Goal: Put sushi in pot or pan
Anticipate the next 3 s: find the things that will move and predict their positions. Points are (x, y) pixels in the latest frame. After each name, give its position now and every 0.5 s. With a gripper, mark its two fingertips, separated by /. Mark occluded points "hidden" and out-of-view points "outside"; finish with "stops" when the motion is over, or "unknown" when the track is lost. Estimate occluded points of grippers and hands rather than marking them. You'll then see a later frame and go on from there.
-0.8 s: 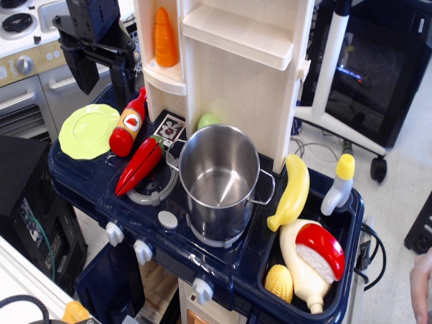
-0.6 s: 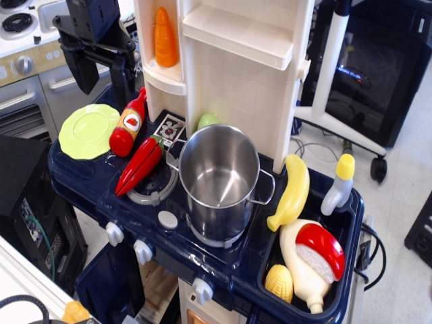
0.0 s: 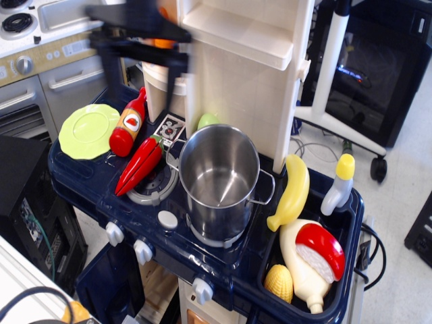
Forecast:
red and white toy sushi: (320, 252) (320, 252) (320, 252) (320, 252) (307, 225) (291, 192) (276, 158)
black robot gripper: (115, 100)/(167, 110) (221, 137)/(264, 131) (268, 189)/(298, 181) (315, 241)/(333, 232) (304, 228)/(326, 217) (280, 200)/(308, 186) (255, 172)/(290, 155)

